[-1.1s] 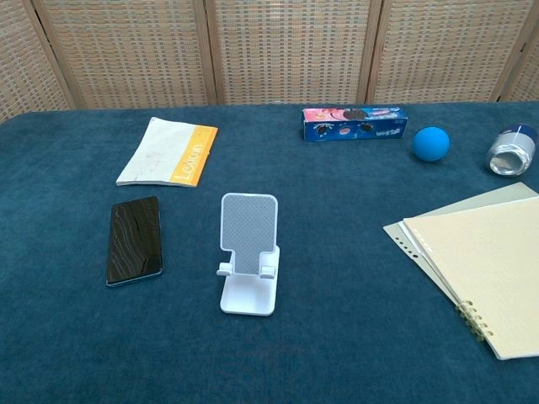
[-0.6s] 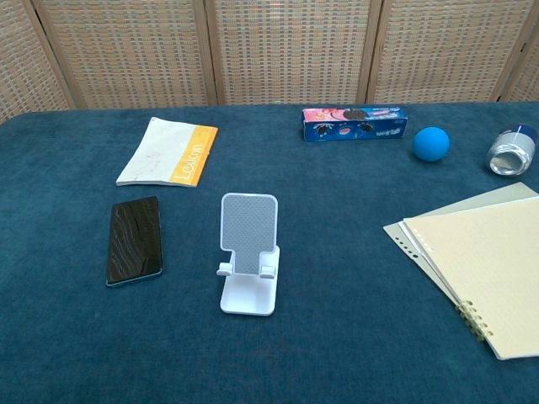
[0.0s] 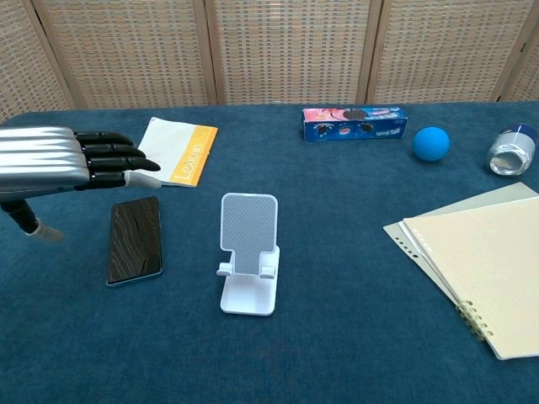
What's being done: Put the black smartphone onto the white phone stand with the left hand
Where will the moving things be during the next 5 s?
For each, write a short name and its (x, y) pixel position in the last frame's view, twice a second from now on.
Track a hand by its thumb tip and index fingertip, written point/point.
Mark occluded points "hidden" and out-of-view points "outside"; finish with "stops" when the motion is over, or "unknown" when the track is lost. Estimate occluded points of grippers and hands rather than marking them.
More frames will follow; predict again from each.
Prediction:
black smartphone: (135, 241) (135, 241) (135, 241) (130, 240) (120, 222) (156, 150) (208, 123) (245, 157) (245, 177) (255, 188) (246, 200)
left robot hand: (62, 237)/(160, 184) (90, 250)/(188, 222) (89, 263)/(183, 242) (94, 261)/(163, 250) (90, 245)/(152, 231) (123, 176)/(190, 165) (172, 155)/(251, 154) (211, 189)/(288, 195) (214, 213)/(285, 221) (226, 228)/(295, 236) (214, 244)/(281, 256)

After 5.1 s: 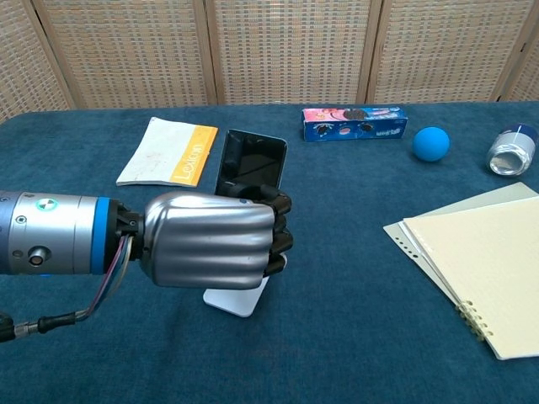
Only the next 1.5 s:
left robot hand: (212, 247)/(279, 260) (205, 245)/(310, 256) (148, 153)/(265, 101) (45, 67)/(108, 13)

